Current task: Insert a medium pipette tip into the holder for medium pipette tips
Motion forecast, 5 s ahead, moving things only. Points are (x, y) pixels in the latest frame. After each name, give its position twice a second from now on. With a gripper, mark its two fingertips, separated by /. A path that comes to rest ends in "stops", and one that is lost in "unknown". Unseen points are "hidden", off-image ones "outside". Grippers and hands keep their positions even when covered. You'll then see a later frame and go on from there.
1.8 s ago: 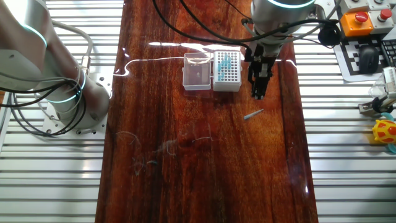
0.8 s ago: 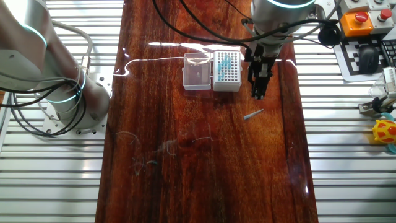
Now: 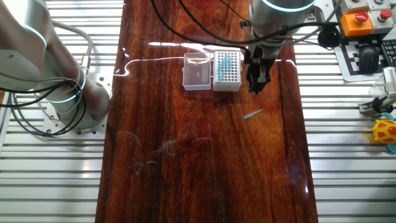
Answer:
gripper: (250, 71)/(252, 91) (250, 79)/(251, 84) (250, 82)/(250, 82) (251, 83)/(251, 83) (260, 95)/(260, 95) (267, 103)/(267, 103) (266, 103)/(266, 103) (264, 102)/(264, 103) (262, 106)/(265, 111) stops

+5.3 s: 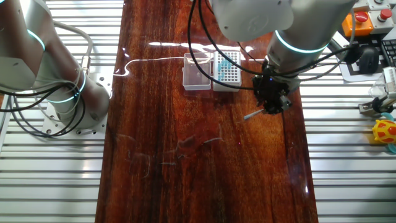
gripper: (260, 106)/(264, 111) (252, 108)/(256, 113) (248, 109)/(252, 114) (248, 109)/(252, 114) (248, 113)/(252, 118) (247, 114)/(250, 119) (243, 114)/(246, 119) stops

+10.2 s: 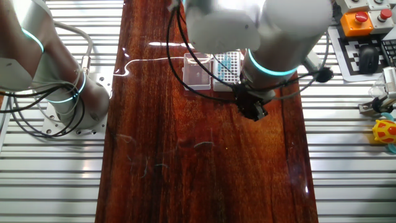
translucent blue pipette tip: hidden hidden (246, 106) hidden (220, 89) (220, 89) (221, 87) stops
gripper: (240, 111)/(241, 112) (242, 112)/(243, 114) (238, 110)/(239, 112) (220, 99)/(221, 100) (217, 98)/(218, 99) (217, 95)/(218, 96) (217, 94)/(218, 95) stops

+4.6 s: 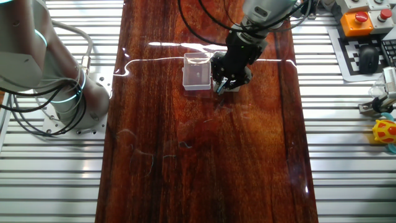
gripper: (218, 92)/(219, 93) (217, 92)/(219, 92) (218, 91)/(220, 92) (219, 90)/(220, 91) (220, 89)/(221, 90) (214, 87)/(225, 94) (206, 84)/(229, 100) (200, 91)/(216, 104) (199, 92)/(213, 106) (202, 93)/(210, 104) (203, 84)/(210, 95)

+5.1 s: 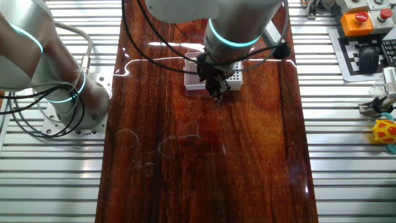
gripper: (204, 83)/(210, 94) (203, 82)/(210, 95) (198, 85)/(204, 96) (199, 84)/(206, 95) (198, 84)/(206, 94) (202, 85)/(210, 95) (204, 85)/(213, 94) (202, 89)/(211, 98) (201, 88)/(213, 99) (204, 85)/(218, 97) (210, 86)/(219, 94)

